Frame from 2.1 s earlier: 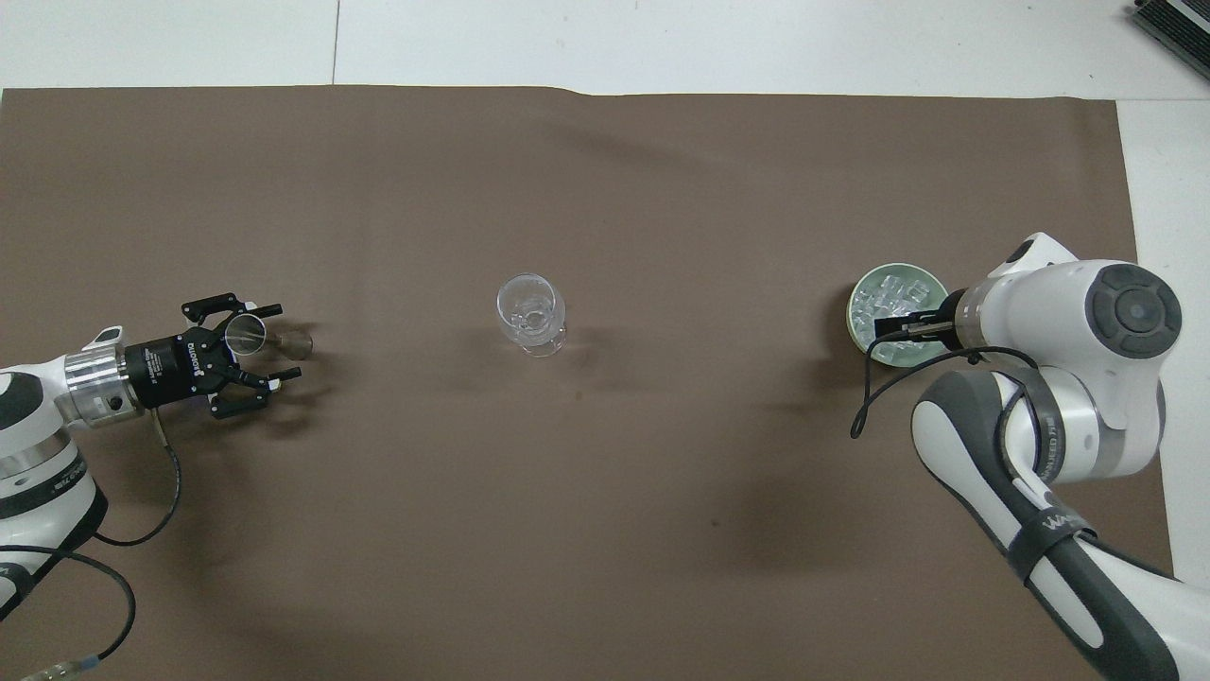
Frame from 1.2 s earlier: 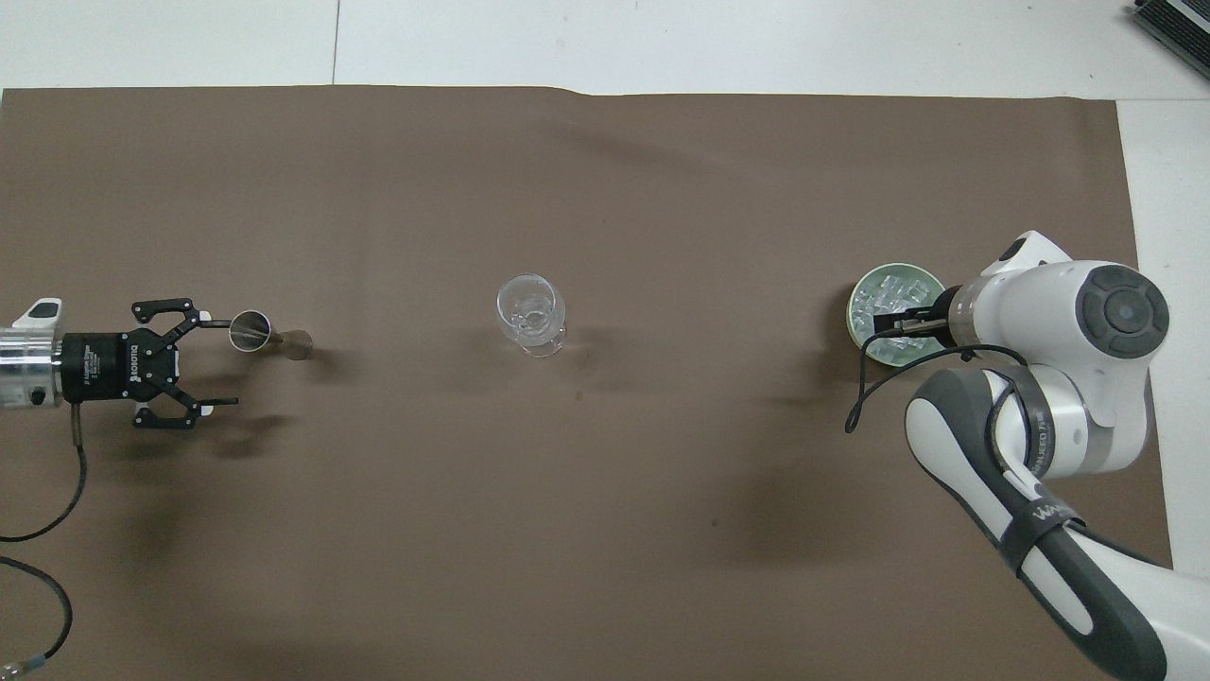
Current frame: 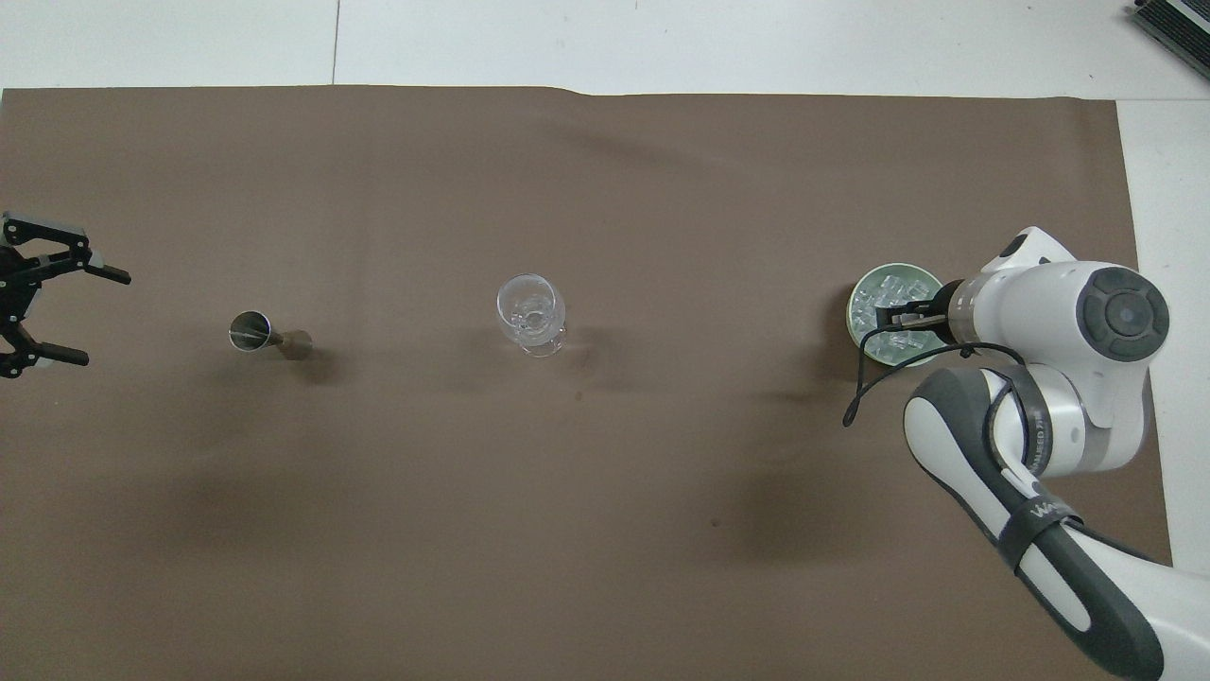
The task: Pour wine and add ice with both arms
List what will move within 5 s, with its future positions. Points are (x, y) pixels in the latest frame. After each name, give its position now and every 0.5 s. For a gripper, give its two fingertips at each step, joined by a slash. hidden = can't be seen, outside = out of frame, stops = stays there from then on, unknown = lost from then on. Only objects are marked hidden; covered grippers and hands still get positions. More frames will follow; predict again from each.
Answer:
clear ice cube: hidden hidden hidden hidden hidden hidden hidden (856, 295) (844, 294) (667, 282) hidden
robot's left gripper: (126, 265)/(72, 334) (123, 268)/(42, 320) (109, 295)/outside (142, 352)/(22, 357) (154, 341)/(40, 342) (122, 345)/(7, 342) (115, 346)/outside stops
robot's right gripper: (933, 307)/(885, 312) (922, 307)/(888, 311) (917, 301)/(895, 303) (925, 277)/(903, 279) (950, 255)/(926, 256) (991, 260)/(964, 260) (993, 277)/(963, 275) (896, 283)/(866, 277) (793, 279)/(762, 270) (665, 274)/(635, 266) (615, 263)/(587, 255)

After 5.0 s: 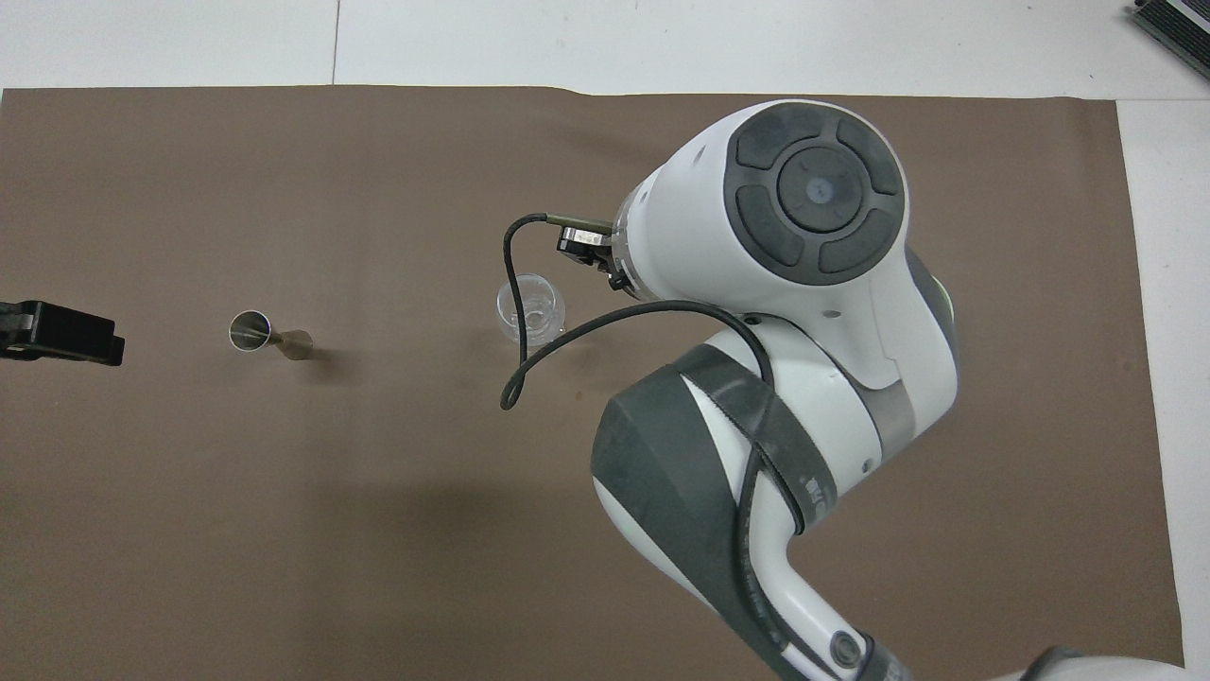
robot's right gripper: (615, 263)/(587, 255) (556, 271)/(528, 265) (530, 282)/(503, 279) (536, 294)/(509, 291) (537, 295)/(510, 293) (541, 300)/(515, 298) (544, 304)/(515, 301) (547, 305)/(514, 302) (550, 300)/(516, 297) (615, 271)/(573, 264) (791, 255)/(744, 240)

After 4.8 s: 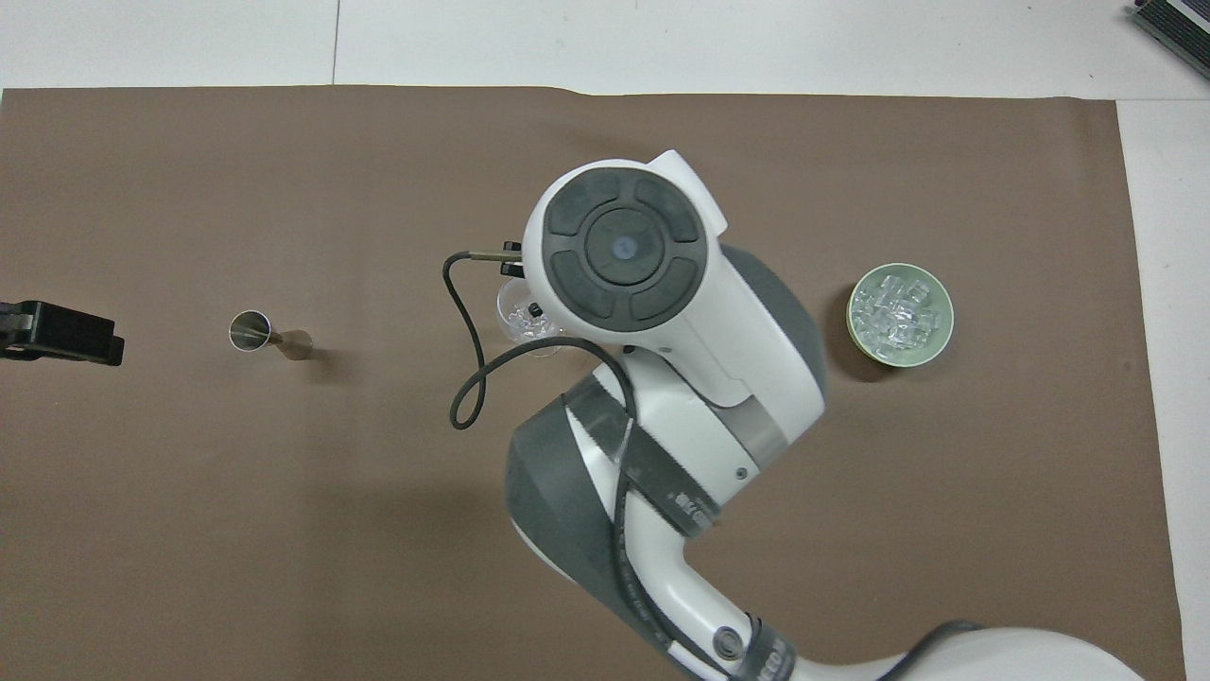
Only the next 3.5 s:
robot's right gripper: (702, 247)/(657, 234) (891, 295)/(838, 280) (1013, 341)/(933, 325) (1125, 335)/(1013, 317) (1144, 339)/(1028, 323) (1154, 338)/(1038, 320) (1150, 350)/(1035, 332) (1150, 354)/(1036, 335)

